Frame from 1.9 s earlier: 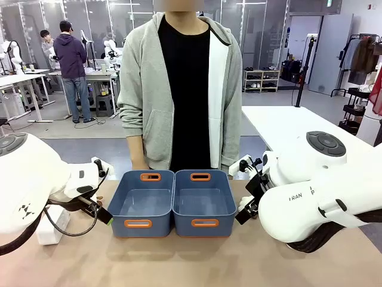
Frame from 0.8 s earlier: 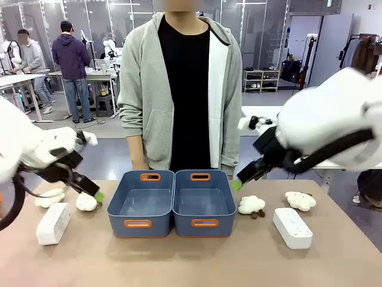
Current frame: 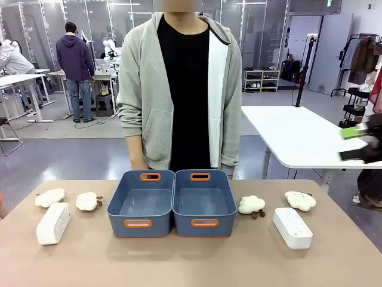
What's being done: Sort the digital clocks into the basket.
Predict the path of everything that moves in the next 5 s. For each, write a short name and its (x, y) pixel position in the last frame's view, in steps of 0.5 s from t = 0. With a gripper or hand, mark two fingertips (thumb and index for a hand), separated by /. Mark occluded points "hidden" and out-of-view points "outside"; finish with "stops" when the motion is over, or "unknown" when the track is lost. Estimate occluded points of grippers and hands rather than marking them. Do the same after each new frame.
white cloud plush toy: (300, 201) (300, 201) (299, 200) (292, 196) (286, 192) (250, 180) (192, 192) (145, 201) stops
hand on the left: (147, 178)/(141, 185) (150, 177)/(145, 185) (154, 177)/(149, 185) (161, 176)/(156, 184) (168, 176)/(163, 184) (163, 175)/(158, 184) (151, 174)/(146, 182) (141, 174)/(136, 182) (140, 179)/(135, 187) (141, 182)/(136, 190) (151, 180)/(146, 188)
hand on the right: (223, 182)/(226, 190) (229, 178)/(231, 184) (237, 176)/(239, 181) (254, 182)/(261, 189) (271, 188)/(282, 196) (241, 179)/(253, 189) (181, 193)/(192, 201) (140, 197)/(150, 205) (173, 166)/(180, 172) outside outside
robot's left gripper: outside outside outside outside outside outside outside outside outside (0, 169)/outside (39, 187)/(7, 192)
robot's right gripper: (345, 156)/(347, 134) outside stops

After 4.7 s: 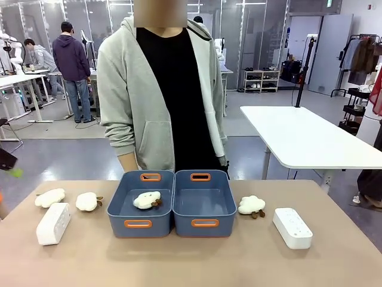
white cloud plush toy: (88, 202) (88, 202) (88, 202) (88, 202) (88, 202) (95, 200) (113, 195) (131, 190) (144, 190) (149, 200) (153, 207)
hand on the left: (141, 184)/(137, 191) (158, 178)/(153, 186) (168, 170)/(162, 179) (164, 168)/(158, 177) (149, 168)/(143, 175) (141, 170)/(133, 177) (145, 175)/(136, 186) (149, 180)/(138, 194) (154, 179)/(144, 193) (163, 167)/(156, 179) (165, 161)/(161, 170)
hand on the right: outside (234, 176)/(236, 181) (238, 182)/(241, 188) (238, 183)/(241, 190) (227, 182)/(230, 190) (220, 181)/(223, 188) (221, 179)/(224, 186) (222, 177)/(225, 184) (225, 176)/(228, 182) (233, 174)/(234, 180) (236, 173)/(236, 179)
robot's left gripper: (22, 176)/outside (46, 196)/(14, 201) (61, 212)/(29, 219) (60, 226)/(40, 230) (53, 227)/(46, 228) (55, 224)/(39, 226) (23, 206)/(8, 209) outside outside outside outside

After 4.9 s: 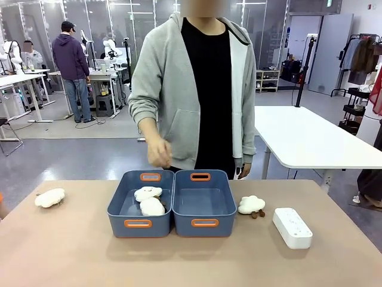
white power strip: hidden (8, 163) (118, 162) (165, 176) (198, 192) (206, 200) (205, 199) (202, 204) (199, 210) stops
hand on the left: (170, 158)/(166, 167) (146, 172)/(140, 179) (150, 173)/(144, 182) (157, 174)/(151, 182) (162, 174)/(156, 182) (158, 173)/(152, 181) (151, 173)/(145, 181) outside outside outside outside
hand on the right: (238, 173)/(238, 179) (227, 173)/(229, 178) (227, 174)/(229, 179) (231, 177)/(233, 183) (234, 180)/(236, 186) (232, 180)/(233, 186) (227, 178)/(228, 184) (227, 179)/(228, 185) (227, 180)/(229, 186) (231, 176)/(232, 182) (239, 169)/(237, 175)
robot's left gripper: outside (13, 170)/(8, 172) (123, 169)/(114, 163) (176, 183)/(169, 172) (199, 205)/(197, 193) (201, 209)/(200, 197) (199, 204)/(199, 193) (192, 210)/(192, 195) (192, 211)/(192, 190) stops

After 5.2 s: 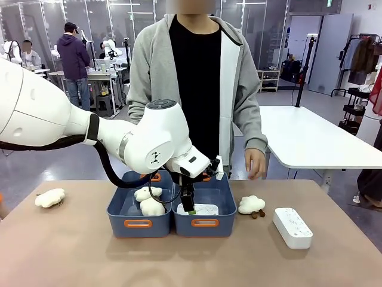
white cloud plush toy: (252, 206) (252, 206) (251, 196) (249, 187) (247, 170) (228, 156) (168, 177) (147, 192) (148, 189) stops
hand on the left: outside (153, 176)/(147, 185) (151, 176)/(145, 184) (150, 176)/(144, 184) (149, 175)/(143, 184) (147, 174)/(141, 182) (144, 171)/(139, 180) (146, 170)/(141, 179) (156, 173)/(150, 182) (161, 177)/(156, 186) (149, 181)/(143, 189)
hand on the right: (248, 170)/(250, 179) (241, 195)/(251, 204) (243, 188)/(252, 196) (245, 182)/(253, 189) (251, 167)/(253, 178) (233, 155)/(224, 163) (161, 173)/(166, 187) (150, 183)/(154, 190) (194, 151)/(190, 155) (218, 161)/(217, 166) (228, 163)/(228, 168)
robot's left gripper: (193, 212)/(193, 190) (184, 195)/(182, 174) (183, 194)/(181, 174) (184, 194)/(182, 174) (175, 181)/(172, 170) (101, 164)/(112, 173) outside/(9, 183) outside outside stops
robot's right gripper: outside outside outside outside outside outside outside outside outside outside/(381, 146) (348, 172)/(320, 164)

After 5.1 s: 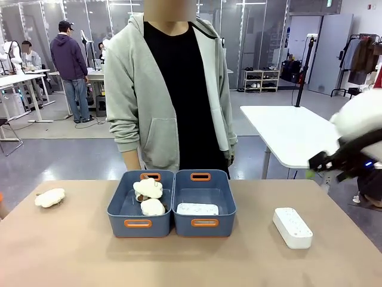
white power strip: (292, 228) (292, 228) (292, 228) (292, 228) (292, 228) (290, 215) (280, 188) (244, 172) (253, 157) (274, 150) (242, 167)
white cloud plush toy: (50, 198) (50, 198) (50, 198) (50, 198) (50, 198) (55, 196) (73, 186) (116, 176) (142, 204) (132, 210) (128, 212)
hand on the left: (144, 182)/(138, 190) (155, 180)/(150, 188) (176, 172)/(169, 181) (128, 172)/(122, 177) (81, 176)/(61, 178) (71, 189)/(45, 194) (83, 181)/(70, 188) (125, 167)/(114, 176) (153, 186)/(148, 201) (153, 161)/(151, 172) (152, 164)/(148, 173)
hand on the right: (228, 162)/(229, 167) (234, 169)/(233, 175) (247, 176)/(246, 181) (241, 181)/(242, 187) (226, 182)/(228, 188) (219, 181)/(222, 188) (221, 179)/(223, 186) (226, 176)/(228, 182) (232, 175)/(232, 180) (244, 174)/(242, 180) outside
robot's right gripper: (336, 181)/(307, 176) (320, 213)/(292, 209) (315, 222)/(287, 220) (308, 233)/(281, 232) (300, 239)/(284, 240) (303, 234)/(282, 234) (291, 194)/(271, 190) (241, 191)/(226, 182) (278, 156)/(267, 142) (306, 152)/(299, 136) (231, 183)/(217, 175)

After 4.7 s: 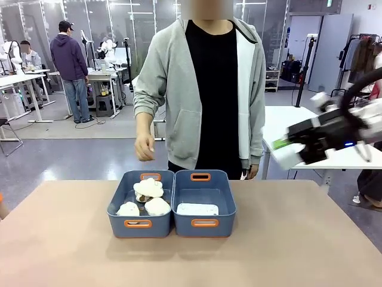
white power strip: (282, 148) (215, 179) (206, 186) (196, 194) stops
hand on the left: (153, 151)/(153, 160) (151, 173)/(146, 181) (154, 173)/(149, 181) (158, 173)/(152, 181) (171, 171)/(165, 180) (175, 171)/(169, 180) (162, 172)/(156, 181) (147, 174)/(141, 182) (145, 174)/(139, 183) (148, 175)/(142, 183) (150, 175)/(144, 183)
hand on the right: (248, 173)/(247, 179) outside outside (236, 177)/(238, 182) (245, 178)/(247, 184) (249, 178)/(250, 184) (236, 180)/(238, 186) (223, 181)/(226, 188) (222, 182)/(224, 189) (224, 181)/(227, 188) (226, 181)/(229, 188)
robot's right gripper: (271, 164)/(261, 151) (221, 190)/(205, 184) (212, 199)/(194, 192) (211, 197)/(190, 191) (212, 194)/(192, 188) (212, 196)/(192, 189) (210, 194)/(190, 186) (240, 183)/(224, 162) (311, 187)/(311, 158) (339, 202)/(344, 174) (344, 197)/(351, 169)

